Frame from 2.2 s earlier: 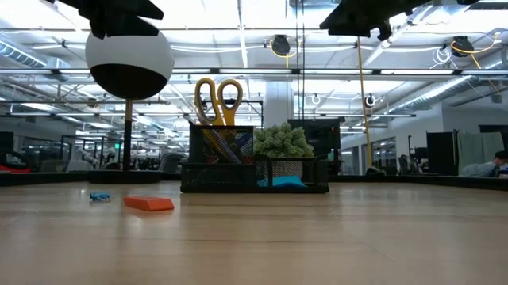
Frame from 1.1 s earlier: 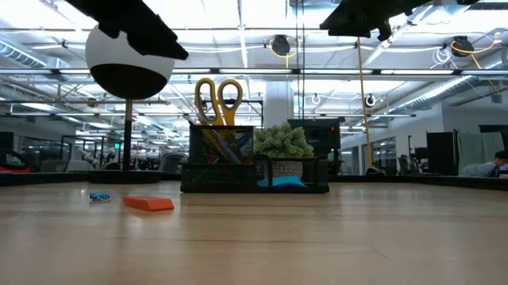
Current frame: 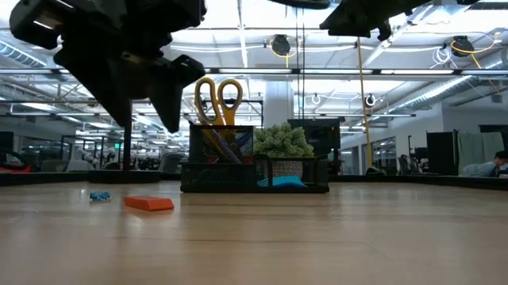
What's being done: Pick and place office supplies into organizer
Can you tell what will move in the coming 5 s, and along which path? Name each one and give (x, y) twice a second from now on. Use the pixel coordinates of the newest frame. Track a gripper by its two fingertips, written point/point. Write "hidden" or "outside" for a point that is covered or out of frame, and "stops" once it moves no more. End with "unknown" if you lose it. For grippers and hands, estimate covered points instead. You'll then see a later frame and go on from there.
orange eraser: (148, 203) (148, 203) (149, 203) (149, 203) (148, 203) (146, 203) (144, 203) (146, 203) (146, 203) (139, 203) (129, 203)
robot's left gripper: (175, 132)/(132, 127) (173, 146)/(116, 143) (178, 194)/(117, 201) (168, 209)/(103, 217) (156, 212)/(90, 219) (140, 214)/(131, 215) (139, 214)/(131, 215) (147, 214)/(131, 216) (139, 215)/(114, 218) (125, 224)/(101, 226) (123, 216)/(99, 218)

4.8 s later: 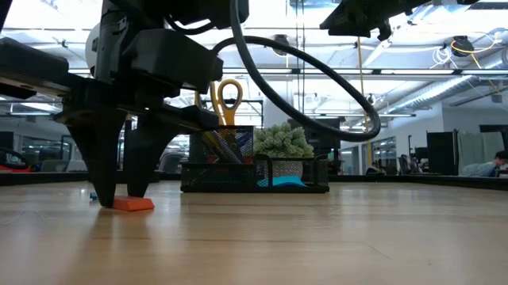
orange eraser: (129, 203) (130, 203) (129, 203) (118, 202) (129, 187) (155, 157) (195, 125) (215, 120) (221, 120) (219, 146) (214, 185)
robot's left gripper: (119, 212)/(95, 214) (124, 220)/(100, 222) (116, 218)/(113, 218) (115, 201)/(104, 202) (122, 176)/(112, 177) (150, 167)/(142, 168) (197, 115)/(193, 117) (218, 118)/(216, 120) (223, 120)/(221, 122) (224, 118)/(219, 124) (211, 123)/(200, 129)

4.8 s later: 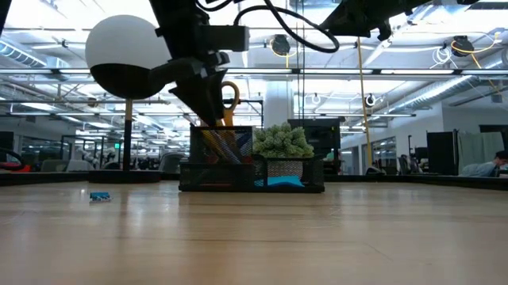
blue binder clip: (100, 196) (100, 196) (100, 196) (100, 196) (100, 196) (100, 196) (100, 196) (98, 196) (99, 196) (109, 196) (121, 196)
robot's left gripper: (222, 119)/(215, 126) (192, 126)/(173, 130) (169, 129)/(133, 130) (124, 181)/(80, 185) (121, 203)/(76, 209) (128, 196)/(85, 201) (118, 211)/(74, 217) (106, 214)/(86, 217) (107, 214)/(91, 216) (130, 196)/(114, 198) (137, 180)/(121, 182)

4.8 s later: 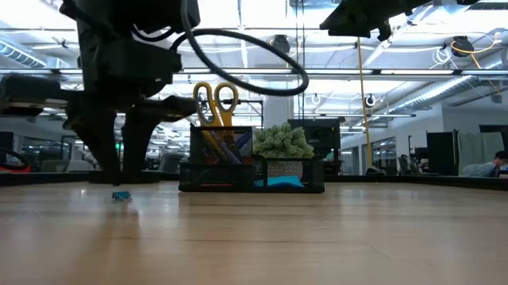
robot's left gripper: (137, 185)/(121, 187) (123, 181)/(106, 182) (138, 178)/(121, 179) (146, 177)/(122, 178) (153, 184)/(109, 187) (145, 195)/(111, 199) (138, 197)/(111, 199) (135, 210)/(108, 213) (134, 211)/(108, 214) (134, 212)/(109, 215) (126, 213)/(101, 215)

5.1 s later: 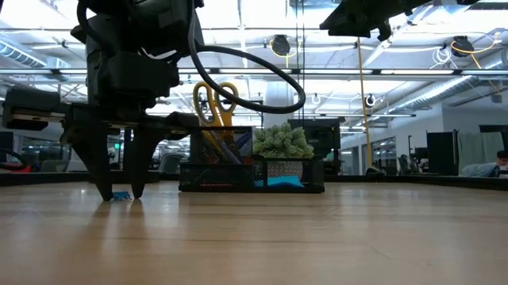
blue binder clip: (121, 196) (123, 196) (135, 189) (153, 179) (173, 168) (196, 154) (206, 154) hidden hidden hidden hidden
robot's left gripper: (126, 213)/(101, 215) (119, 214)/(106, 215) (124, 212)/(113, 213) (151, 191)/(140, 193) (182, 161)/(174, 163) (199, 154)/(193, 156) (208, 152)/(202, 155) (211, 151)/(199, 156) (214, 149)/(202, 156) (229, 66)/(220, 69) (216, 23)/(211, 17)

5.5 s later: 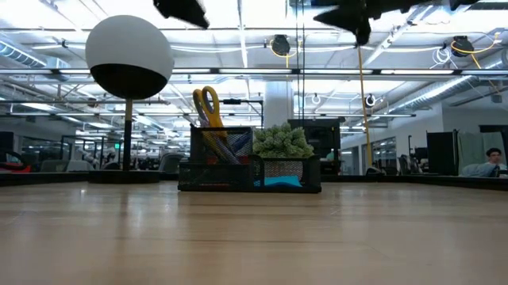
robot's left gripper: (207, 30)/(203, 20) (233, 27)/(232, 20) (232, 35)/(232, 28) (187, 9)/outside (136, 1)/outside (114, 5)/outside (113, 3)/outside (112, 1)/outside outside outside (118, 8)/outside
robot's right gripper: (310, 13)/(312, 25) outside/(316, 10) outside/(317, 10) outside outside outside outside outside outside outside outside

